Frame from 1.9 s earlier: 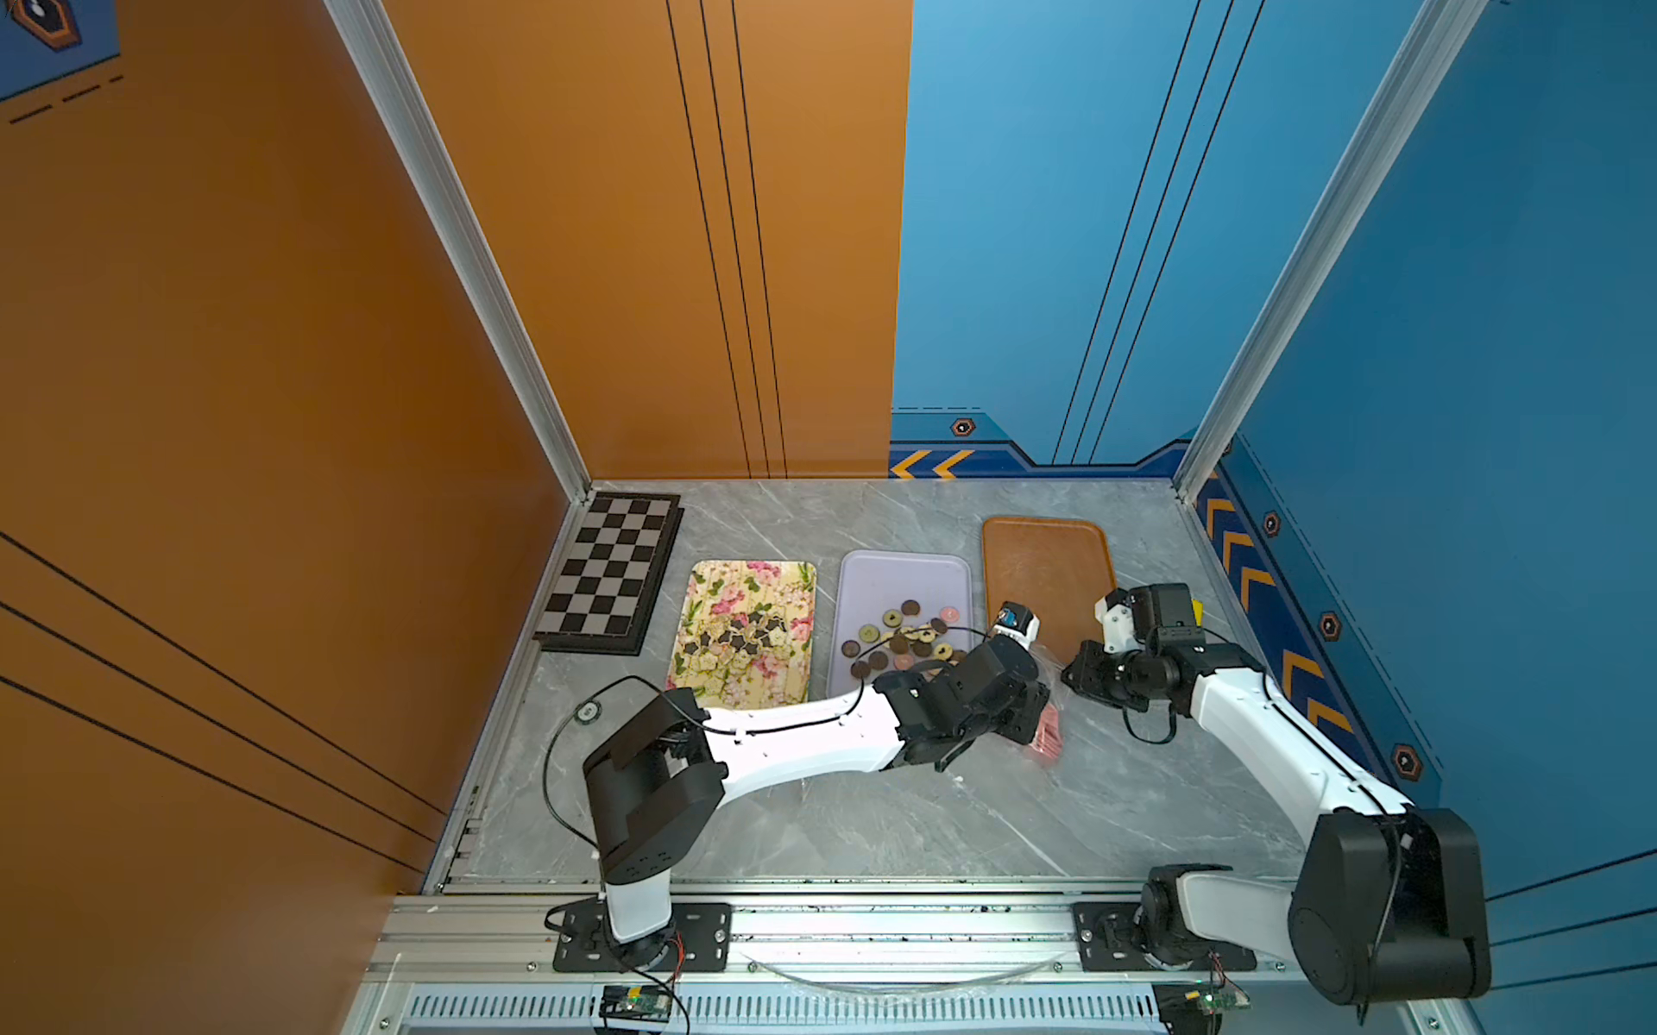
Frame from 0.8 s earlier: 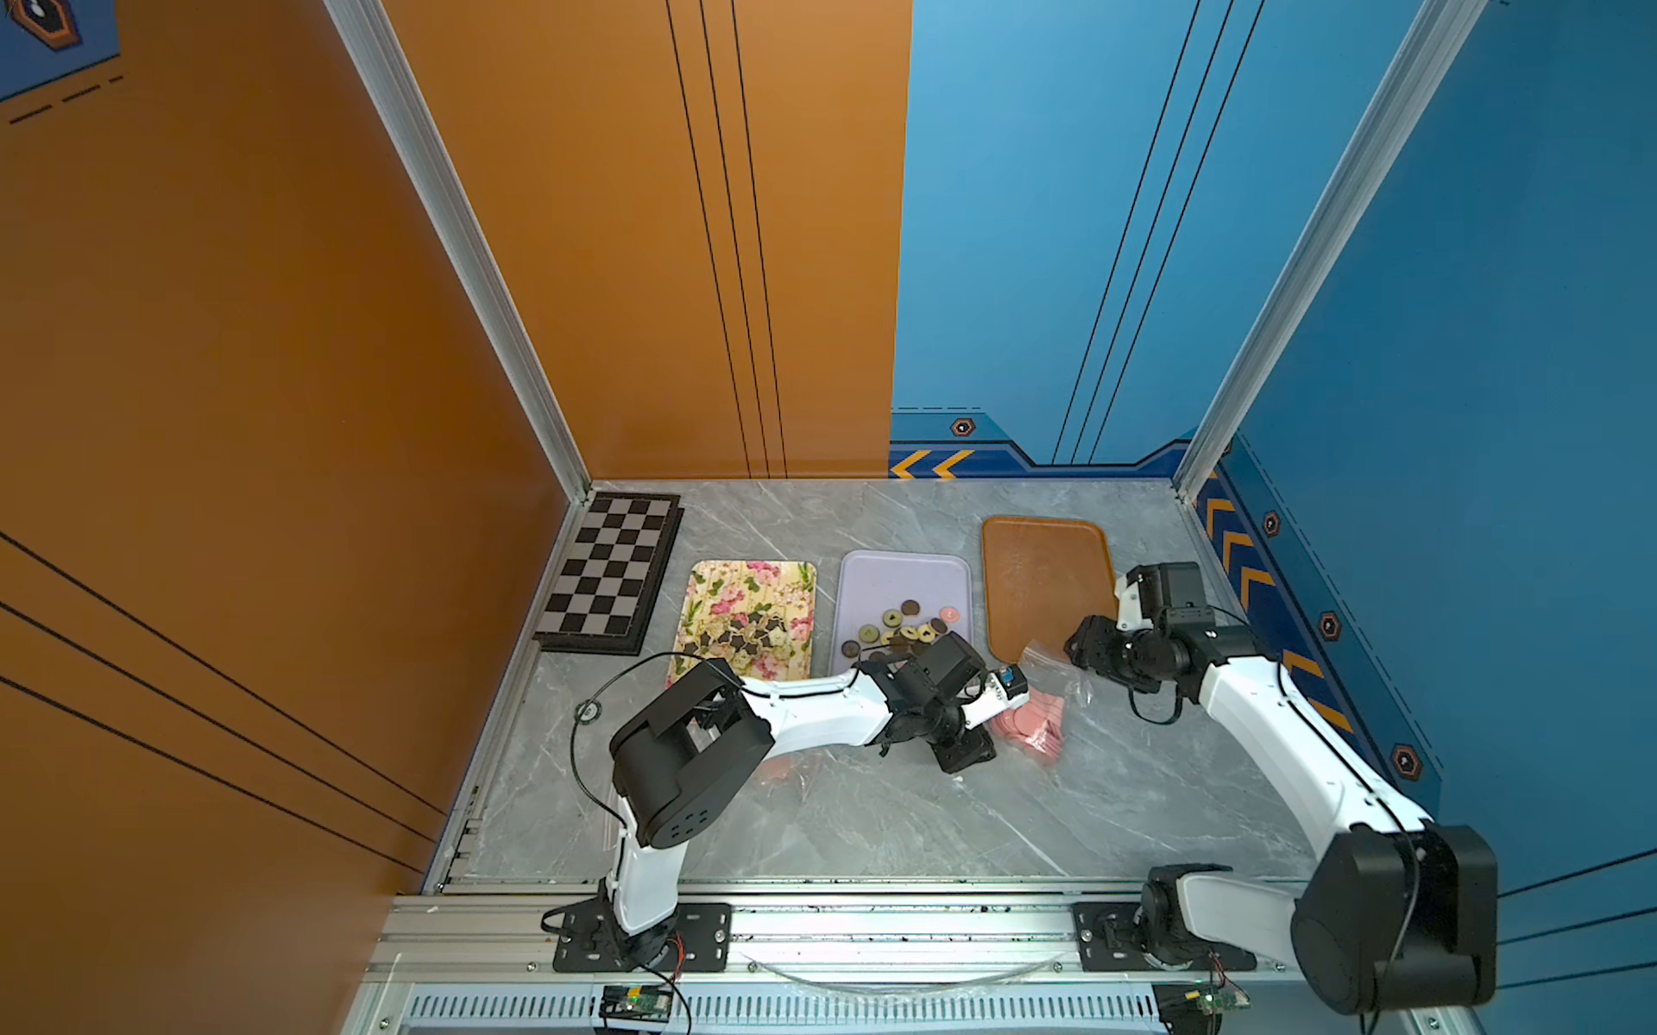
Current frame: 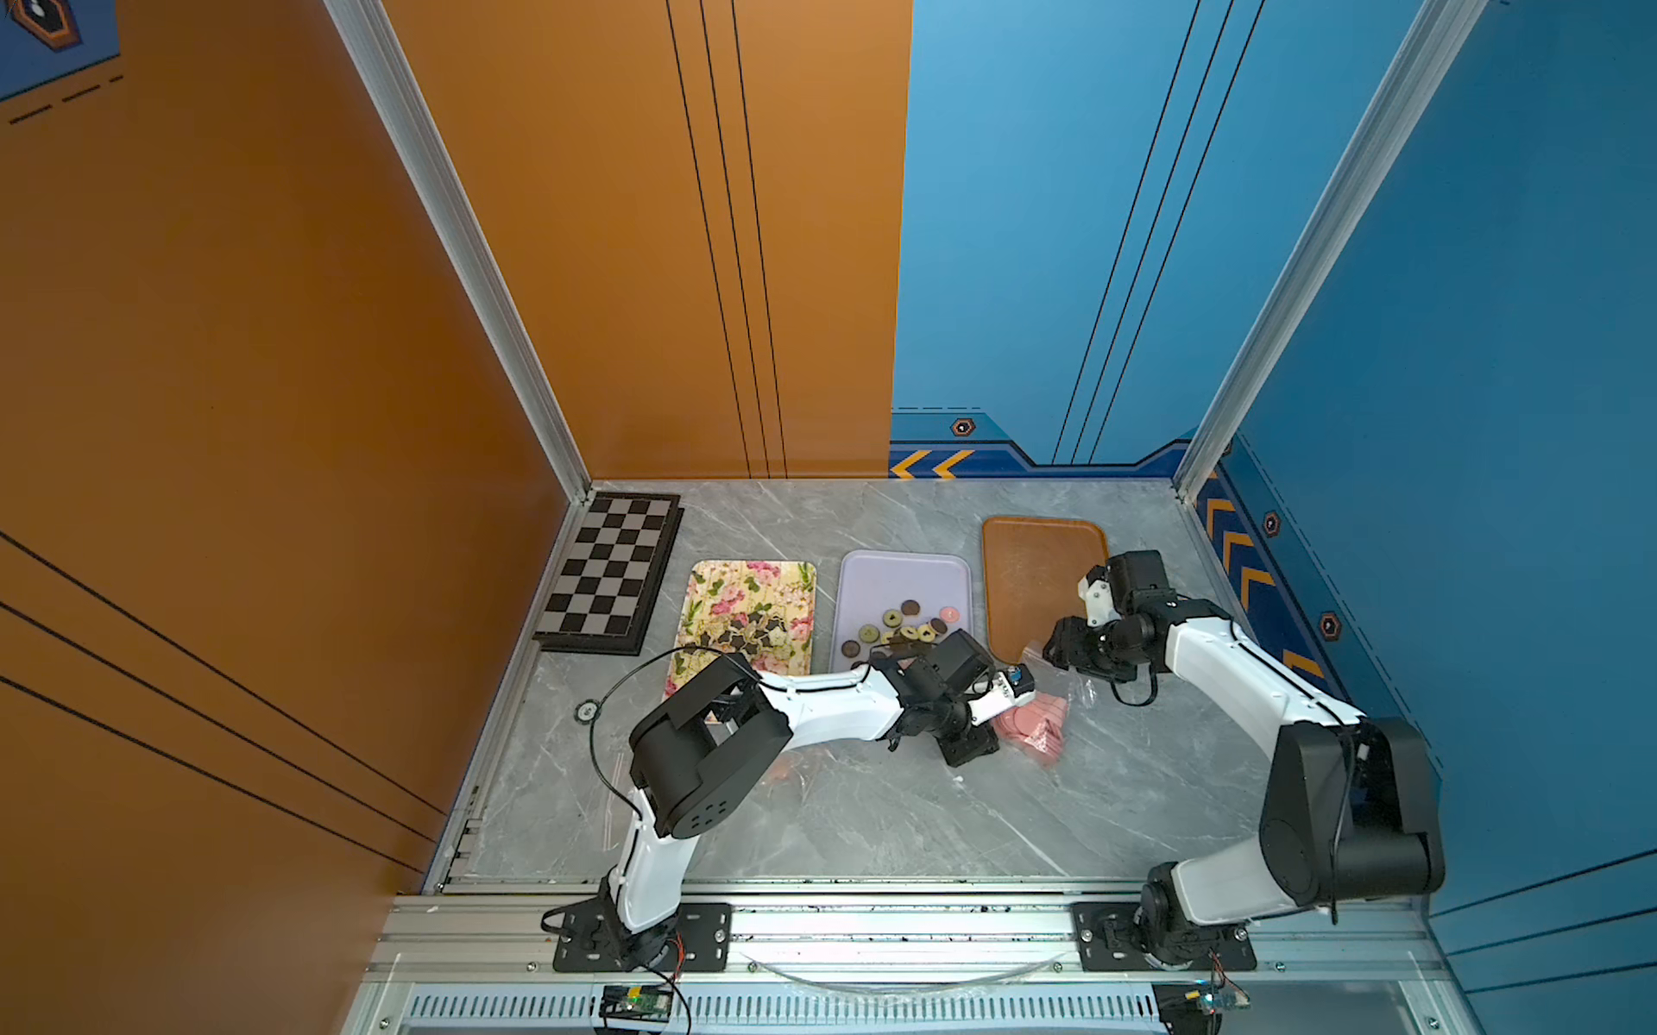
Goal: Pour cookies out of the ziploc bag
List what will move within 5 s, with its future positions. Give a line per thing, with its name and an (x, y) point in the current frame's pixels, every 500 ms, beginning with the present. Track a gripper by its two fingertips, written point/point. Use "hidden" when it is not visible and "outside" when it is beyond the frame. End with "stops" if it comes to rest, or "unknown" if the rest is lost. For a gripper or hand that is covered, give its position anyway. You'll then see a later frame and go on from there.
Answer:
robot's right gripper: (1044, 654)/(1077, 663) (1039, 670)/(1042, 670) (1044, 653)/(1046, 653) (1031, 653)/(1061, 657) (1029, 667)/(1059, 668) (1043, 673)/(1045, 673) (1042, 660)/(1044, 660) (1029, 667)/(1067, 667) (1029, 679)/(1051, 677) (1040, 683)/(1041, 683) (1043, 657)/(1044, 657)

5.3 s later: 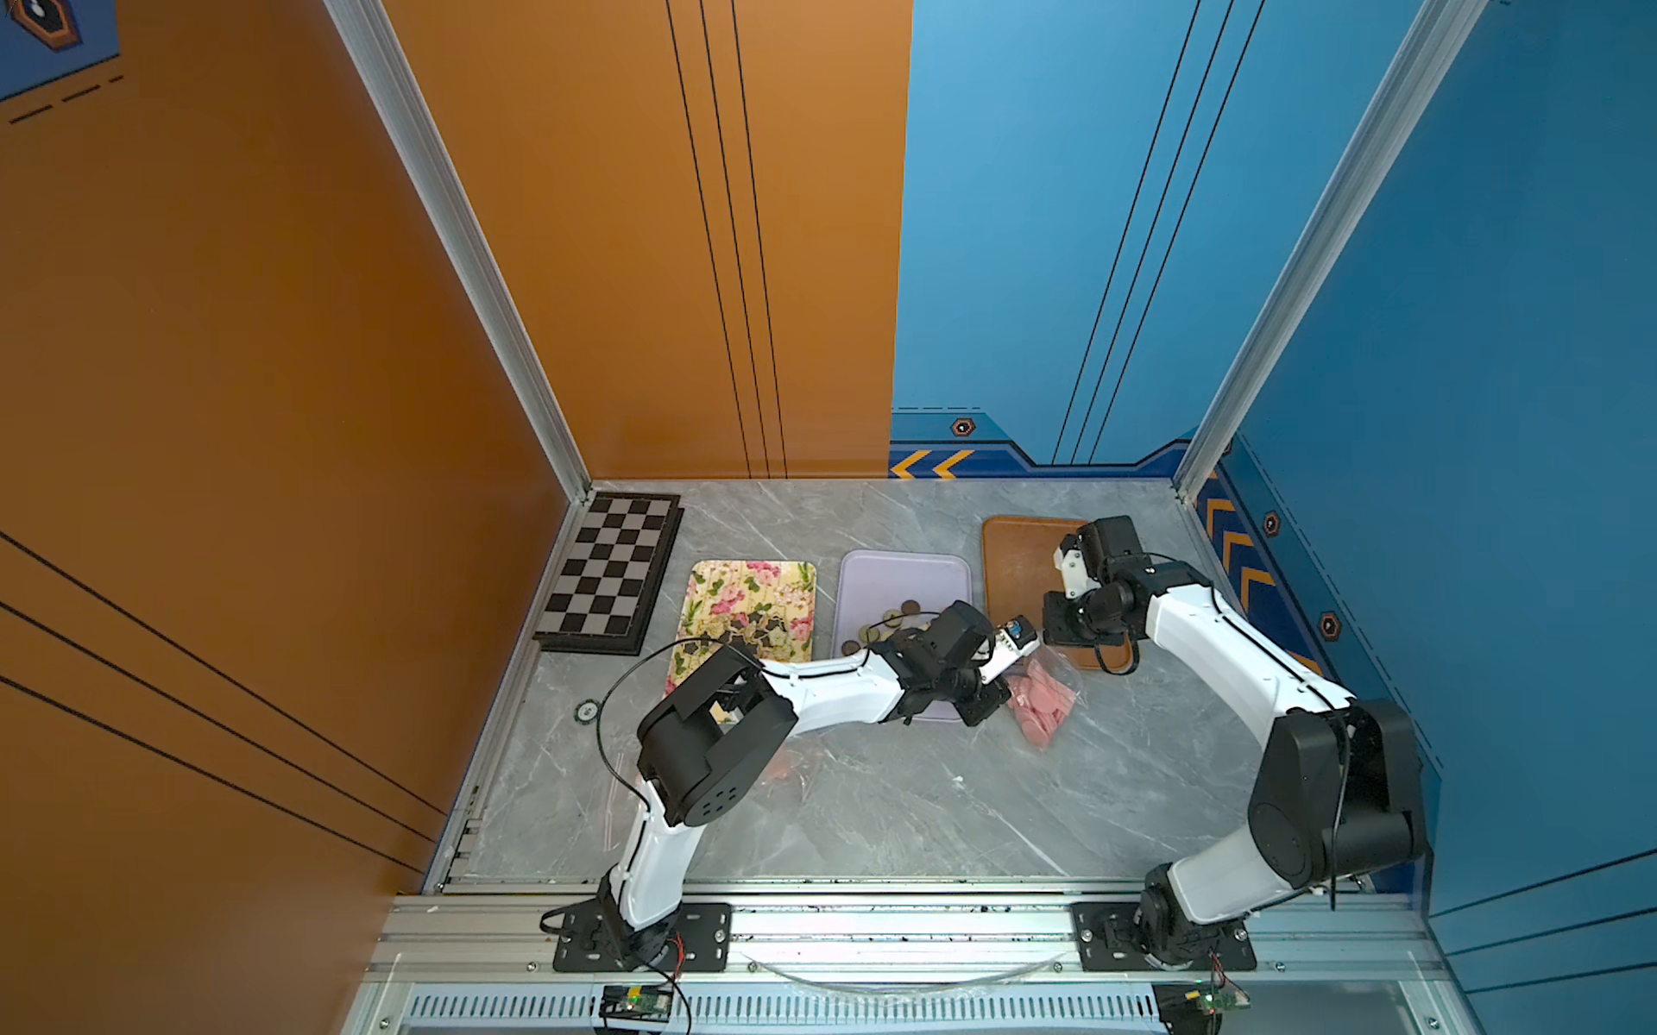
clear ziploc bag: (1041, 693) (1041, 693) (1041, 693) (1044, 659) (1034, 605) (1032, 610) (1024, 615) (1019, 613) (1021, 609) (1028, 600) (1036, 590)
pile of pink cookies: (1038, 701) (1039, 702) (1040, 703) (1044, 668) (1034, 615) (1026, 620) (1020, 623) (1017, 618) (1018, 615) (1026, 605) (1034, 596)
robot's left gripper: (1004, 684)/(1005, 685) (997, 687)/(998, 687) (997, 687)/(998, 688) (1009, 666)/(1009, 666) (1004, 603)/(1004, 604) (1000, 603)/(1000, 603) (995, 597)/(996, 598) (992, 597)/(993, 598) (990, 601)/(991, 601) (993, 606)/(994, 606) (1031, 542)/(1031, 543)
robot's right gripper: (1047, 631)/(1052, 632) (1053, 685)/(1089, 687) (1065, 679)/(1067, 679) (1060, 622)/(1061, 622) (1031, 558)/(1044, 560) (1046, 632)/(1084, 638) (1010, 649)/(1045, 652) (1003, 648)/(1024, 650) (1017, 651)/(1023, 651) (1047, 639)/(1049, 639) (1066, 592)/(1067, 593)

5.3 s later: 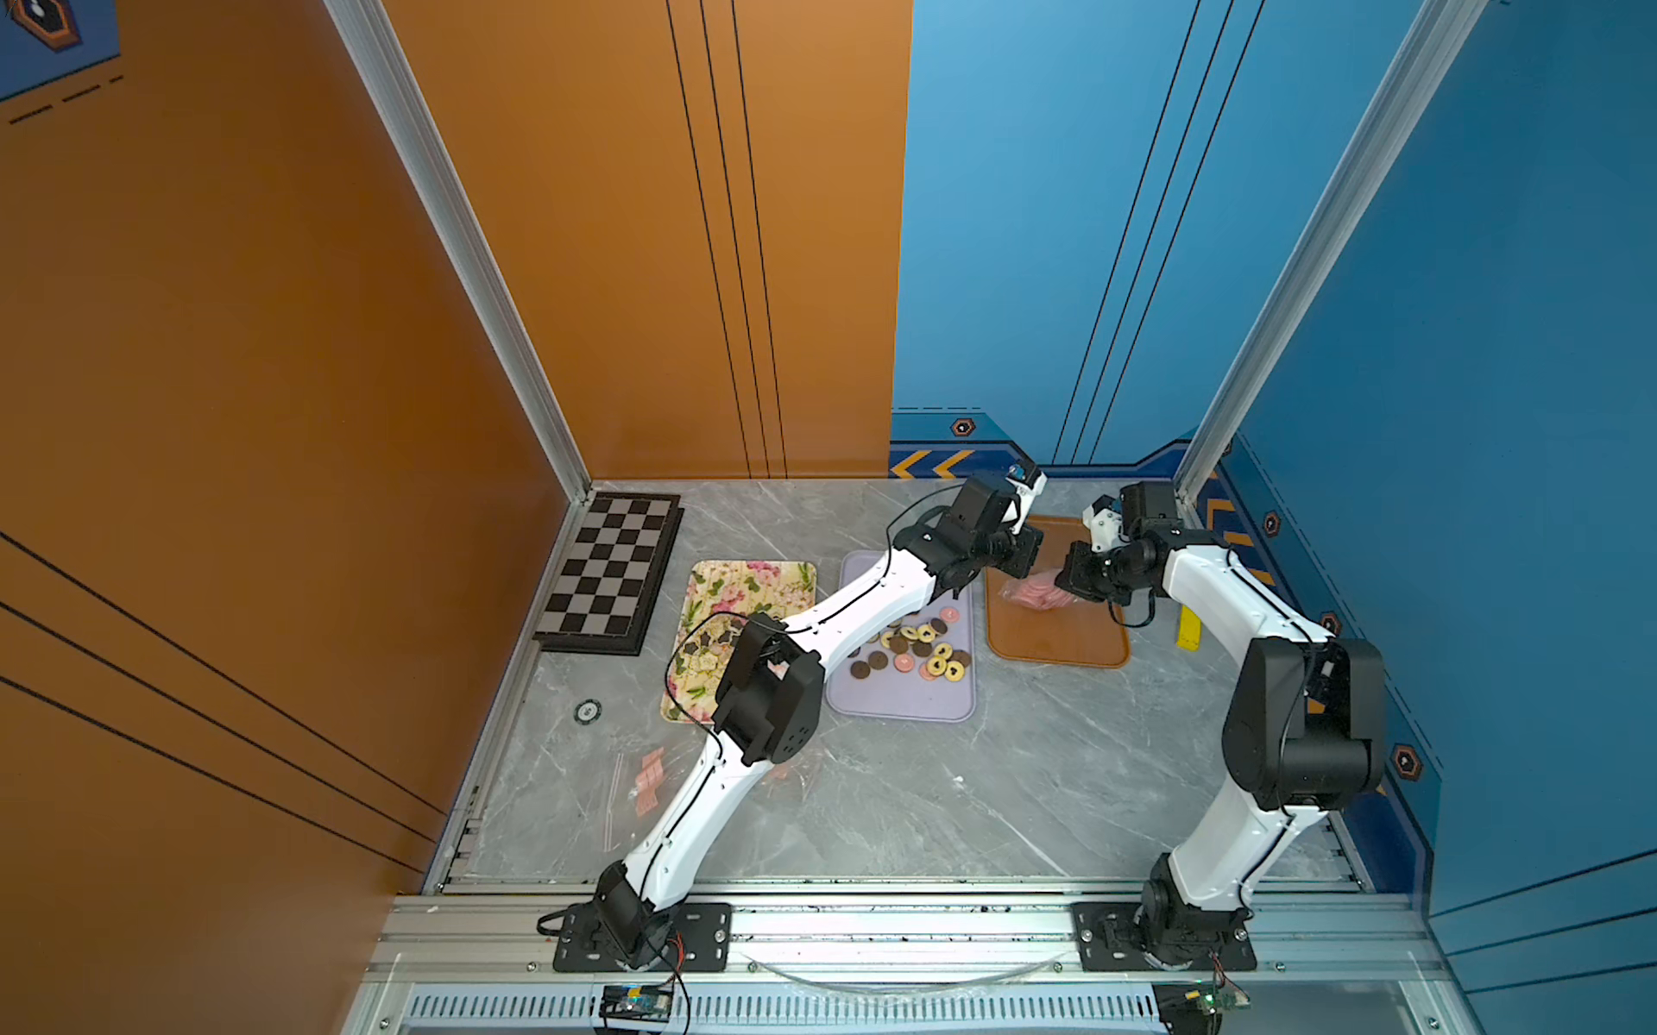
robot's left gripper: (1037, 540)/(1039, 542) (1000, 604)/(1017, 612) (1007, 589)/(1024, 597) (1004, 580)/(1022, 588) (1006, 587)/(1022, 594) (1012, 595)/(1015, 596) (1011, 594)/(1011, 595) (1023, 568)/(1023, 568) (1046, 541)/(1047, 541) stops
robot's right gripper: (1057, 581)/(1058, 582) (1051, 586)/(1052, 586) (1052, 586)/(1053, 586) (1052, 585)/(1053, 586) (1051, 585)/(1052, 586) (1051, 585)/(1052, 586) (1051, 585)/(1052, 585) (1057, 575)/(1058, 576) (1069, 561)/(1070, 562) (1071, 543)/(1071, 543) (1060, 530)/(1061, 530)

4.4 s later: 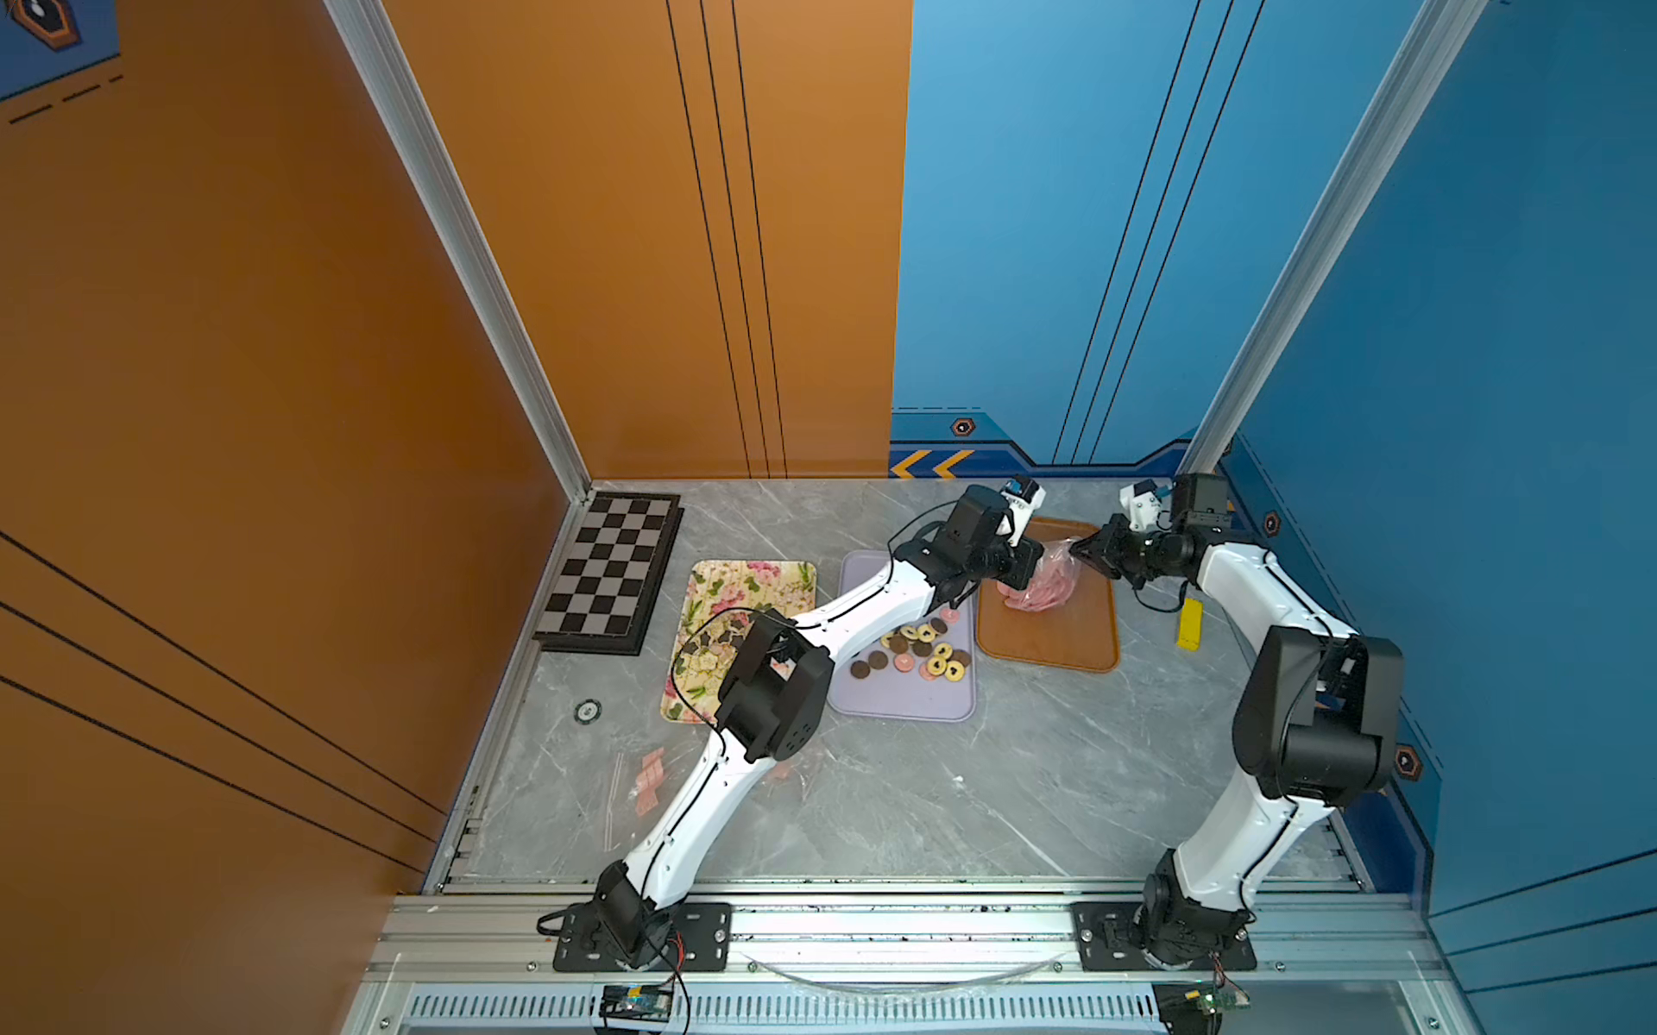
clear ziploc bag: (1041, 574) (1061, 569) (1062, 567) (1053, 570) (1043, 574) hidden hidden hidden (906, 761) stops
robot's left gripper: (1043, 549)/(1044, 550) (1044, 549)/(1045, 549) (1041, 554)/(1042, 554) (1036, 546)/(1037, 546) (1028, 555)/(1028, 555) (949, 588)/(950, 589) (837, 742)/(838, 742) (903, 812)/(909, 817) (924, 754)/(951, 772) (924, 597)/(976, 618) (943, 639)/(991, 664)
robot's right gripper: (1071, 548)/(1072, 548) (1060, 529)/(1061, 530) (1058, 534)/(1059, 535) (1050, 537)/(1051, 538) (1050, 535)/(1068, 550) (1045, 594)/(1089, 614) (1019, 682)/(1063, 699) (1035, 658)/(1079, 682) (1099, 609)/(1147, 645) (1122, 550)/(1179, 580) (1127, 552)/(1170, 568)

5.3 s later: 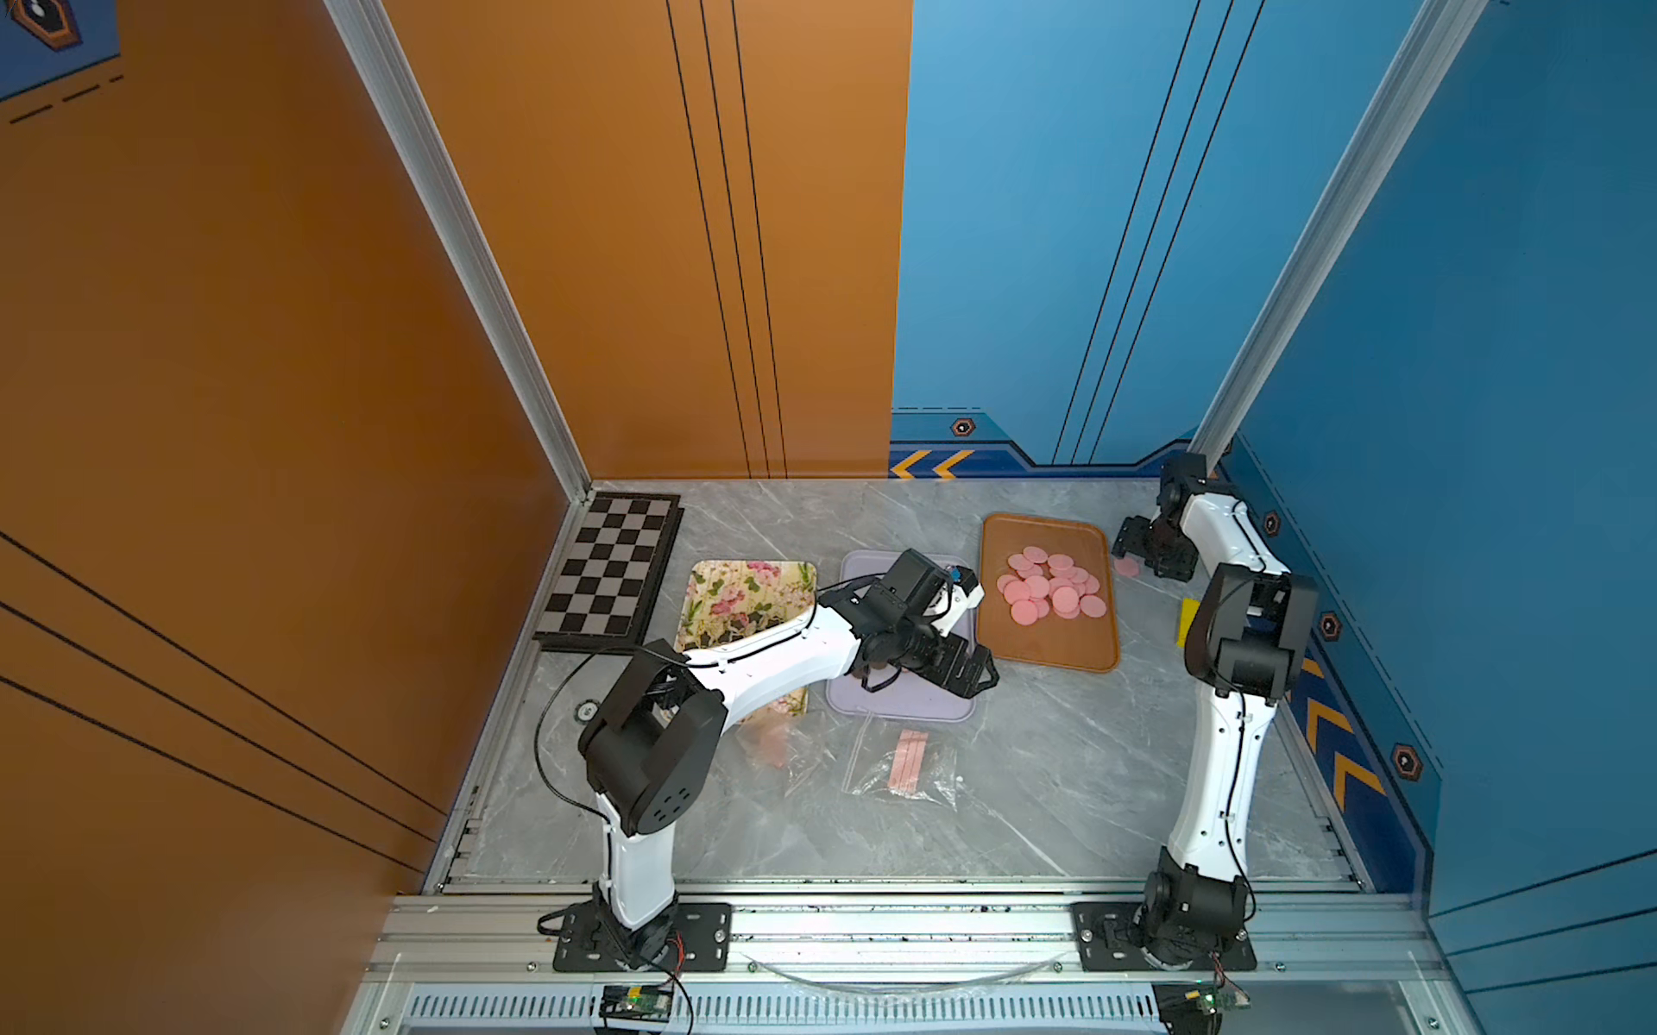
single pink cookie: (1126, 564) (1126, 564) (1126, 564) (1126, 564) (1126, 564) hidden hidden hidden (1020, 616) stops
robot's left gripper: (946, 656)/(996, 680) (948, 665)/(1000, 689) (949, 665)/(1000, 688) (951, 668)/(1002, 691) (954, 671)/(1006, 695) (959, 668)/(1011, 694) (954, 673)/(1009, 704) (928, 684)/(985, 719) (730, 627)/(800, 636) (608, 682)/(674, 666) (646, 644)/(708, 639)
robot's right gripper: (1122, 554)/(1167, 572) (1113, 558)/(1156, 571) (1118, 565)/(1149, 573) (1120, 566)/(1145, 573) (1120, 566)/(1145, 573) (1116, 564)/(1142, 572) (1071, 566)/(1097, 572) (1032, 582)/(1069, 589) (1082, 624)/(1143, 647) (1111, 643)/(1177, 663) (1087, 640)/(1148, 652)

